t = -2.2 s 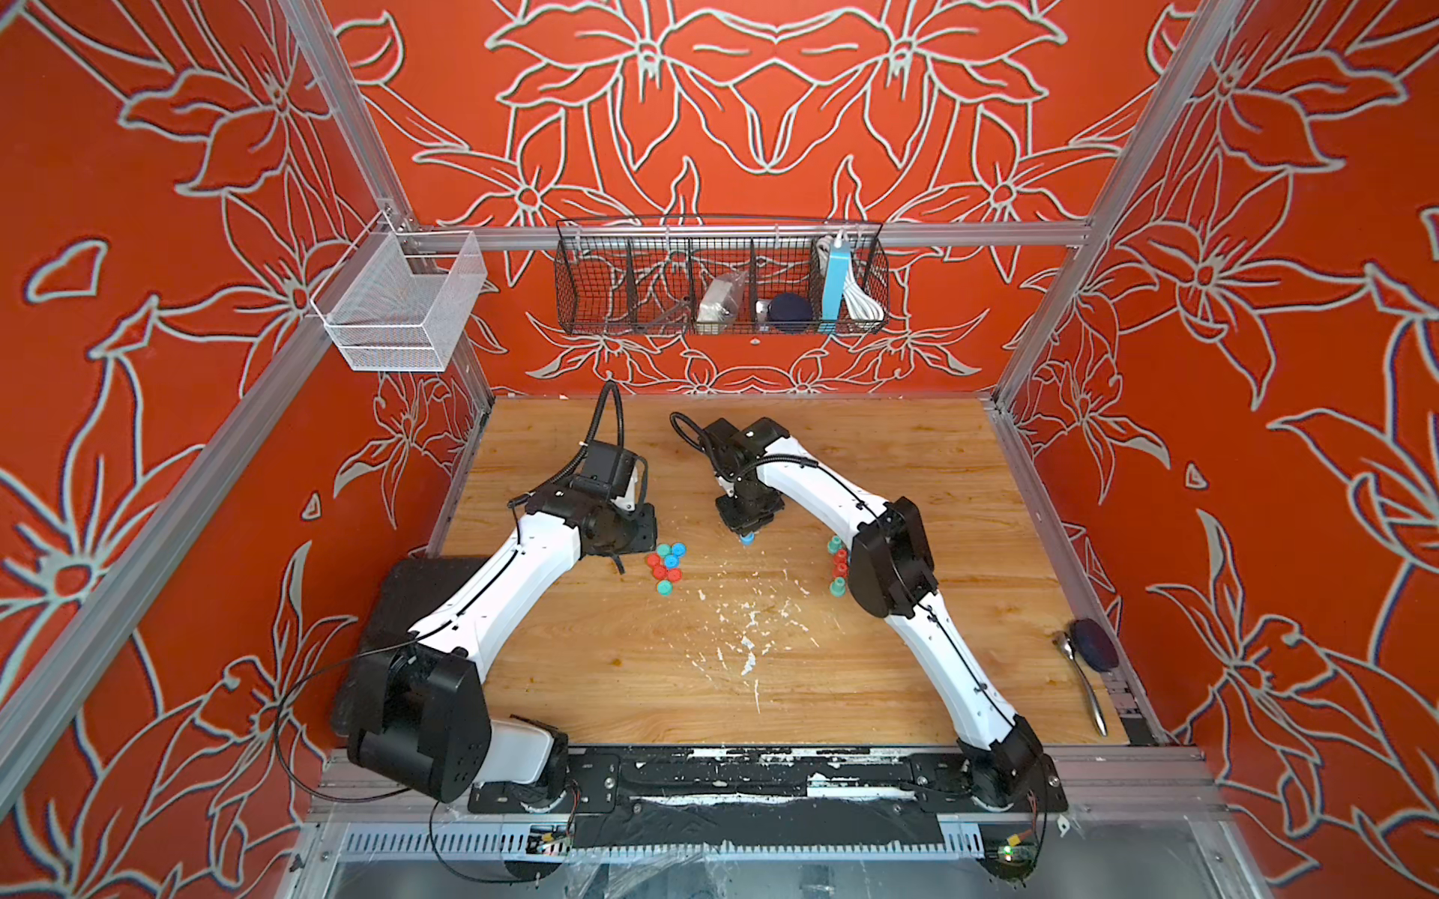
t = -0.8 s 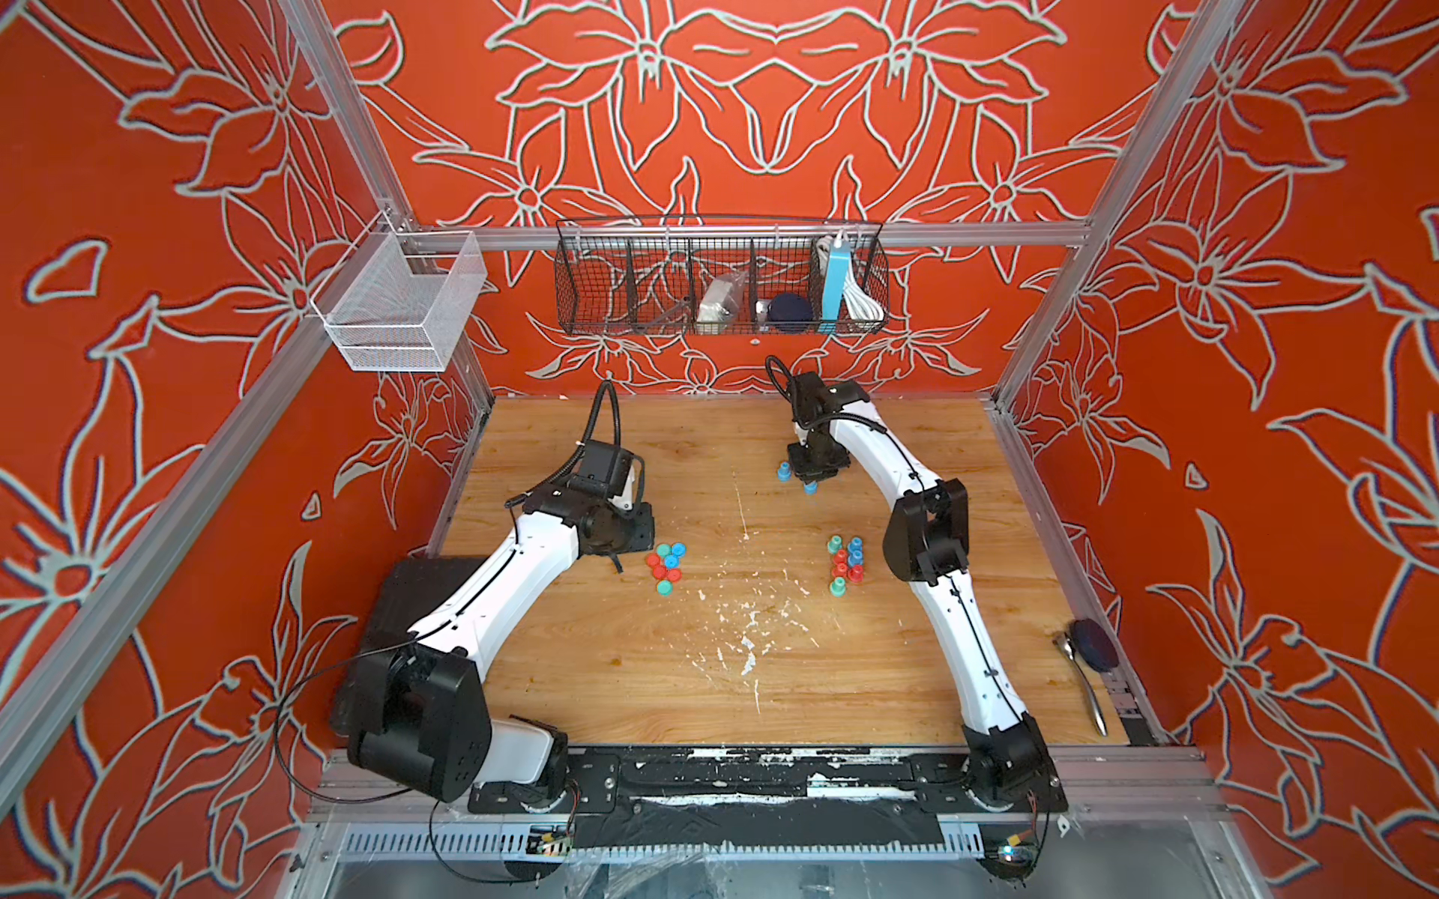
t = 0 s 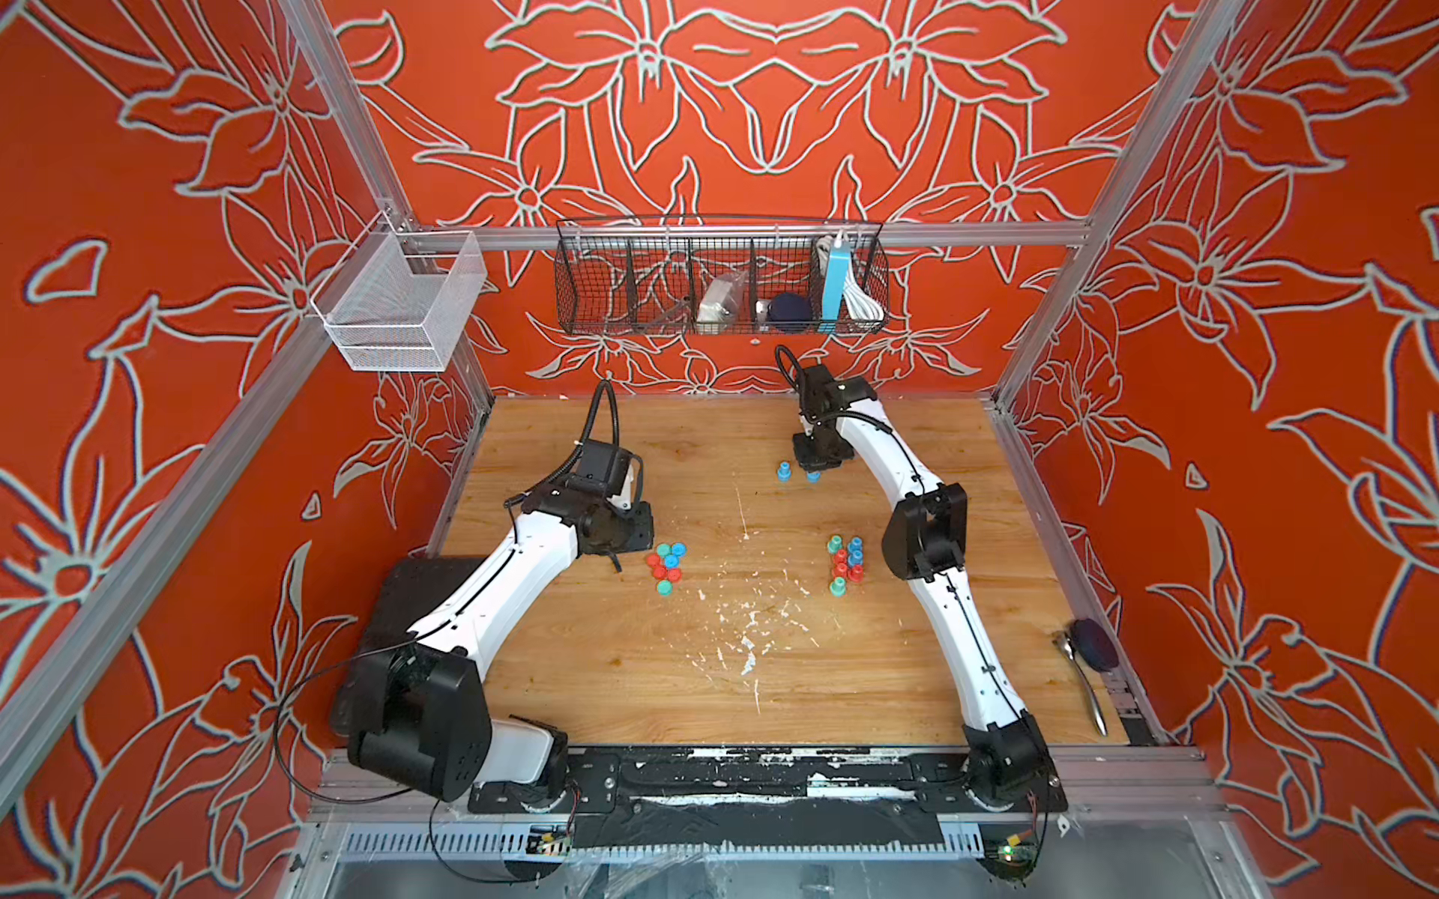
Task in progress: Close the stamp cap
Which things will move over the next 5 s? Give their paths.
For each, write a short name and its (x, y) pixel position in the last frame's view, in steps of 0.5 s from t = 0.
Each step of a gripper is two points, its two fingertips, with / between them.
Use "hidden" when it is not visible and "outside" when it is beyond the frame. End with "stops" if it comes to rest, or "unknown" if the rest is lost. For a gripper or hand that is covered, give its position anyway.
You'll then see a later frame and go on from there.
left gripper: (643, 553)/(643, 537) (642, 551)/(642, 536) (641, 551)/(641, 536) (643, 554)/(644, 538) (657, 556)/(660, 541) (670, 553)/(675, 537) (673, 553)/(683, 540) (675, 553)/(684, 544) (677, 553)/(686, 544) (708, 553)/(719, 545) (733, 553)/(747, 547)
right gripper: (807, 470)/(821, 470) (809, 471)/(825, 471) (829, 478)/(842, 483) (875, 506)/(879, 521) (904, 573)/(907, 589) (915, 593)/(917, 609) stops

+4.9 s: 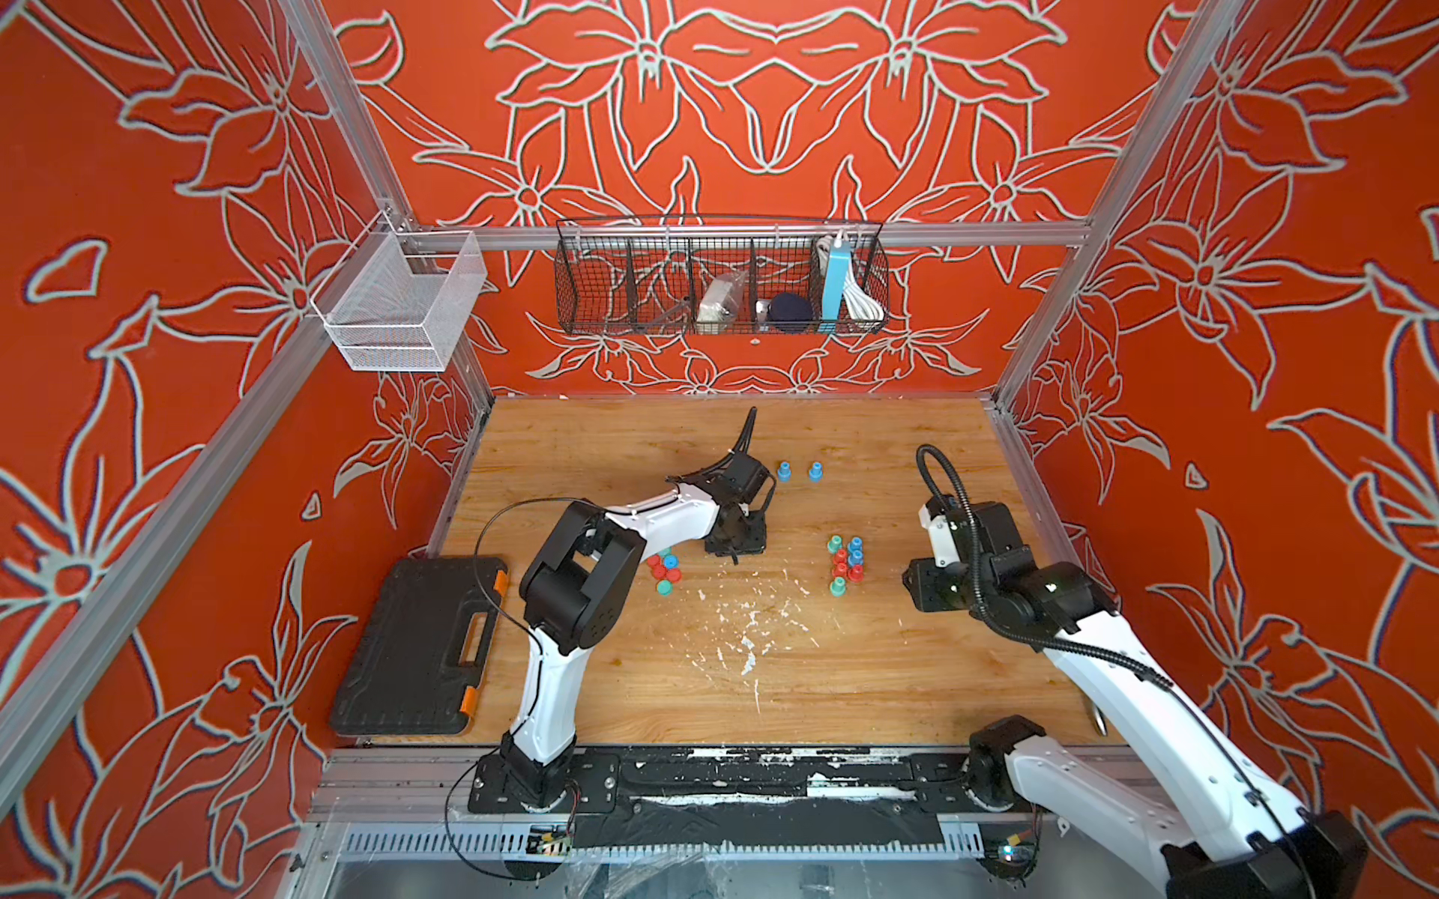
left gripper: (733, 553)/(747, 546) (735, 555)/(749, 548) (740, 537)/(755, 530) (661, 533)/(663, 517) (648, 555)/(649, 539) (637, 571)/(637, 555) stops
right gripper: (915, 593)/(917, 609) (915, 593)/(917, 609) (915, 593)/(917, 609) (911, 593)/(913, 609) (892, 561)/(896, 577) (873, 534)/(879, 550) (855, 528)/(862, 543) stops

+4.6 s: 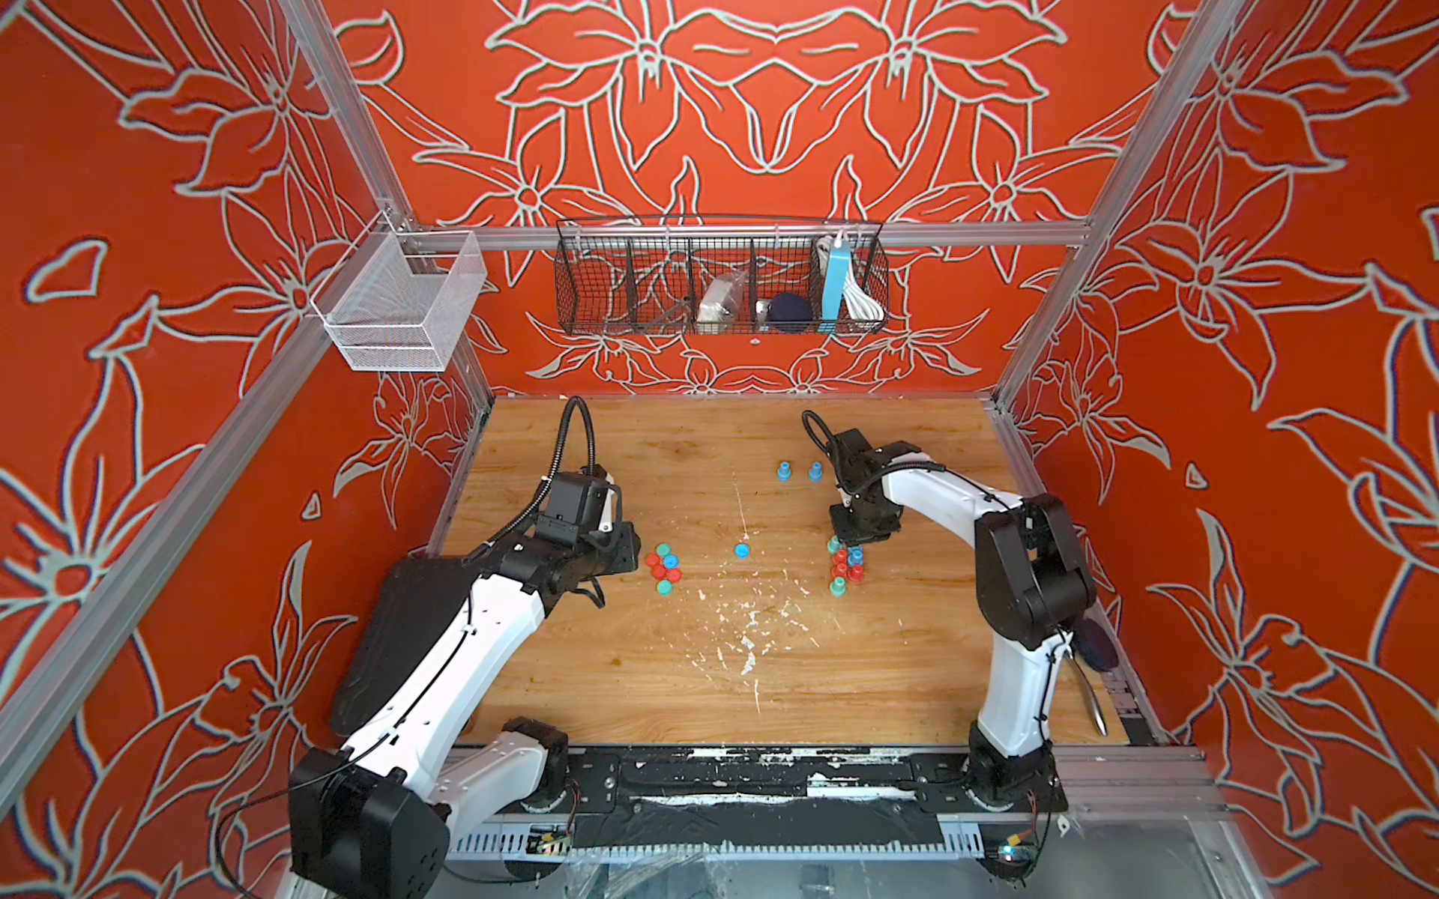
small blue stamp: (857, 544) (857, 544) (851, 521) (803, 512) (758, 524) (743, 534) (742, 541) stops
right gripper: (848, 533)/(857, 544) (849, 536)/(858, 546) (844, 515)/(853, 524) (796, 505)/(805, 514) (751, 517)/(760, 526) (735, 528)/(745, 537) (733, 534)/(744, 543) stops

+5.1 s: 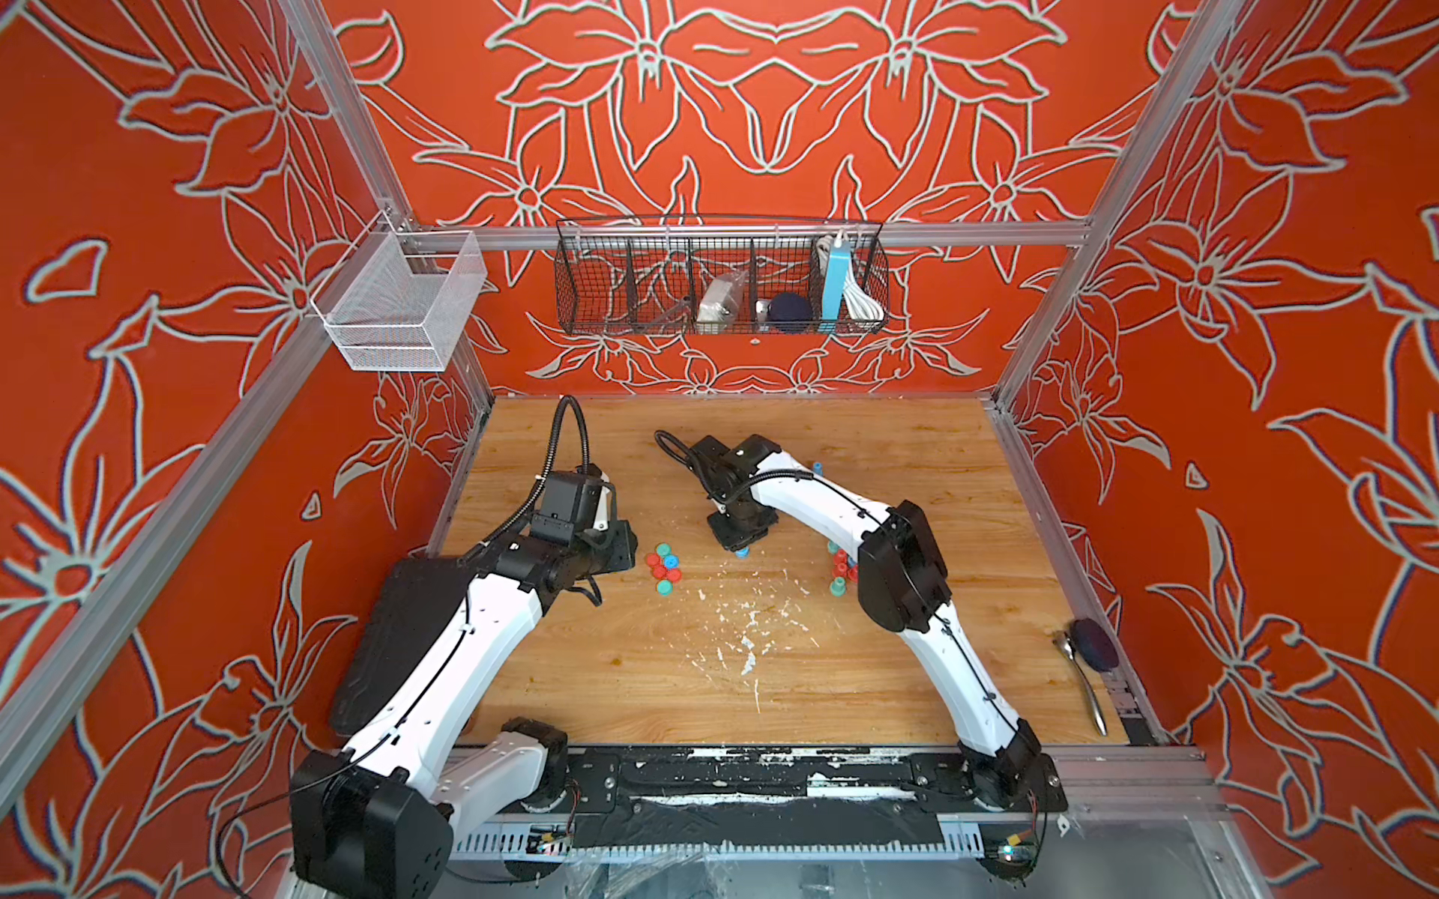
blue round cap: (742, 551) (742, 551) (742, 551) (776, 533) (809, 514) (836, 491) (834, 476) stops
small blue stamp: (742, 546) (742, 546) (744, 546) (777, 529) (809, 510) (836, 486) (834, 472) stops
left gripper: (625, 571)/(625, 555) (625, 571)/(625, 555) (625, 571)/(625, 555) (625, 571)/(625, 555) (625, 570)/(625, 555) (625, 569)/(625, 553) (623, 569)/(623, 553) (623, 569)/(623, 553) (623, 569)/(623, 553) (638, 563)/(639, 547) (652, 557)/(656, 541)
right gripper: (733, 539)/(744, 548) (735, 539)/(744, 546) (737, 539)/(747, 548) (770, 523)/(780, 530) (803, 506)/(814, 510) (829, 484)/(841, 485) (828, 468)/(842, 468) (831, 469)/(847, 469) (834, 470)/(852, 470) (869, 516)/(881, 522) (903, 561)/(909, 573)

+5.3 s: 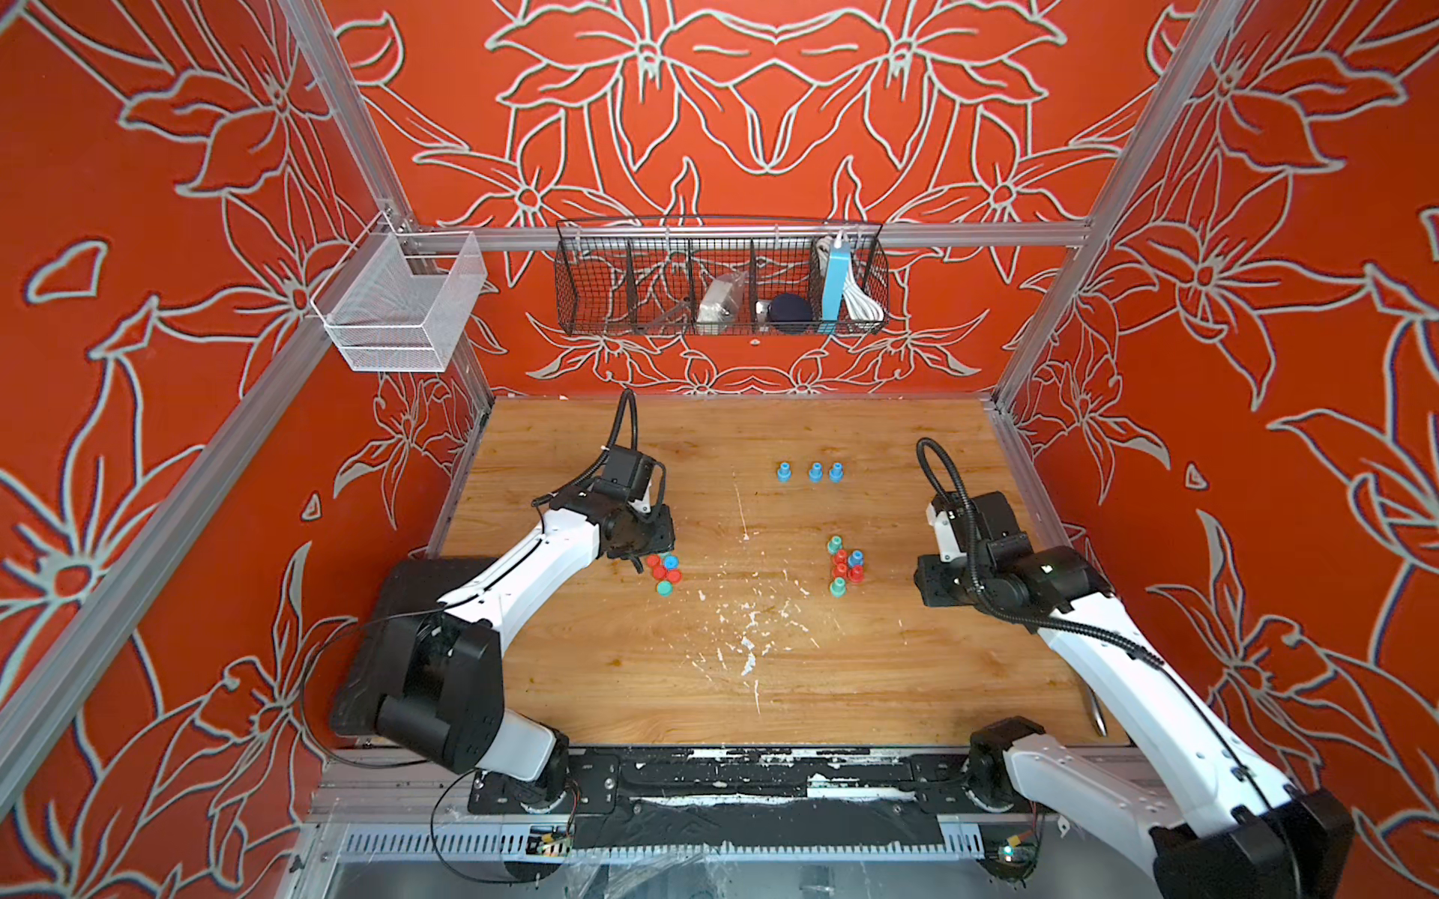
left gripper: (661, 553)/(666, 537) (662, 553)/(670, 539) (661, 553)/(672, 542) (663, 555)/(672, 545) (672, 553)/(681, 544) (710, 554)/(722, 547) (734, 552)/(747, 546) (716, 542)/(727, 532) (674, 549)/(680, 534) (641, 573)/(643, 557) (638, 573)/(638, 557)
right gripper: (924, 589)/(926, 605) (923, 588)/(925, 604) (922, 587)/(924, 602) (922, 587)/(924, 602) (922, 587)/(924, 602) (923, 587)/(926, 602) (924, 587)/(926, 602) (923, 587)/(925, 602) (914, 577)/(916, 592) (880, 548)/(884, 564) (841, 528)/(849, 542)

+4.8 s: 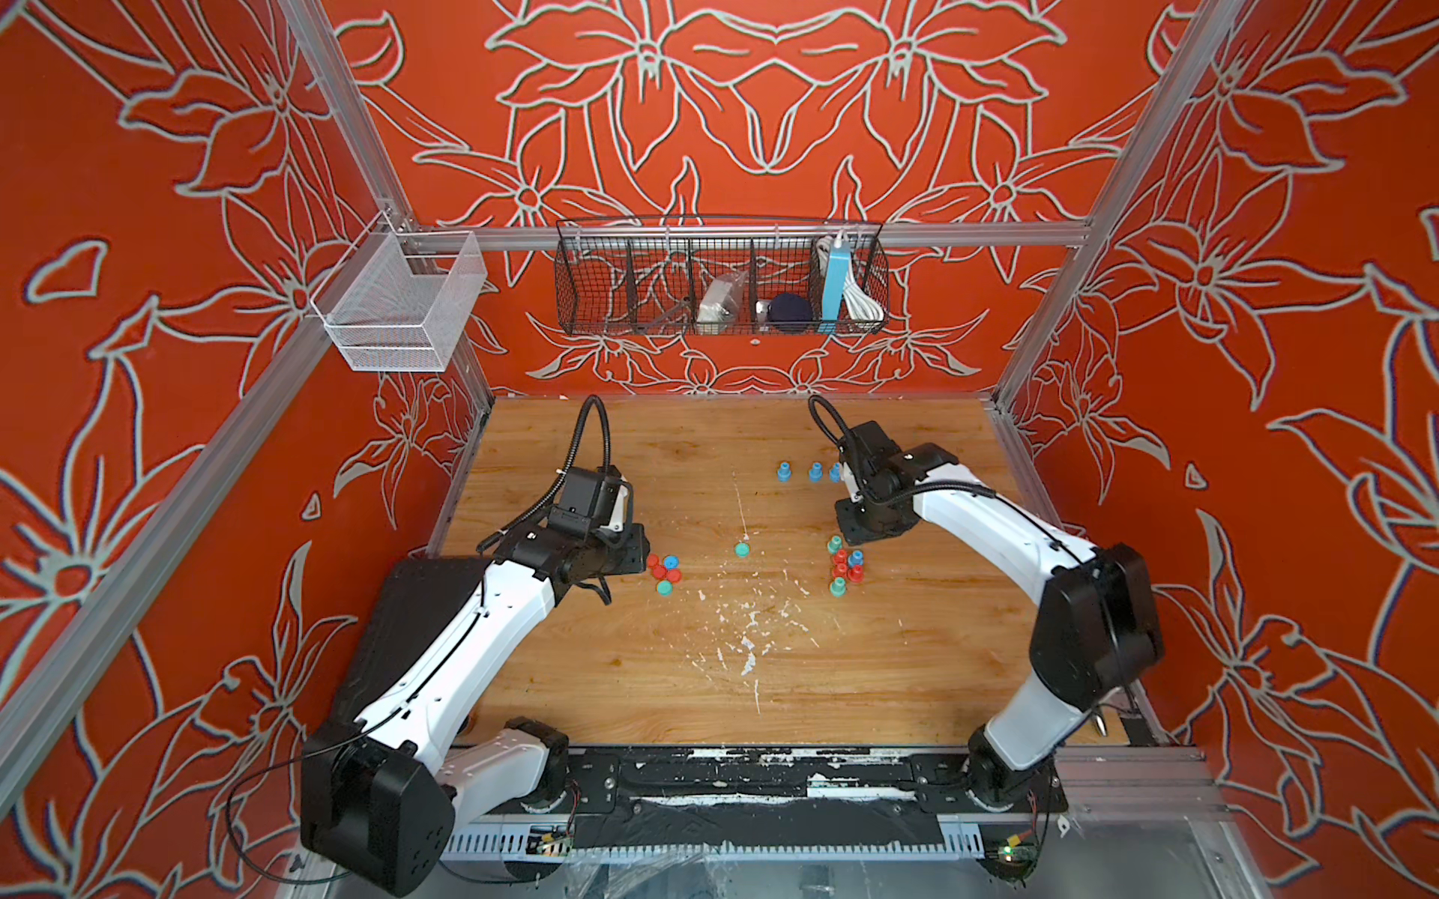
small teal stamp: (834, 544) (834, 544) (834, 544) (834, 544) (834, 544) (807, 530) (755, 530) (738, 540) stops
right gripper: (848, 528)/(854, 544) (831, 528)/(840, 540) (828, 532)/(837, 544) (827, 537)/(836, 546) (827, 537)/(836, 544) (800, 523)/(809, 531) (748, 524)/(758, 533) (729, 533)/(740, 542) stops

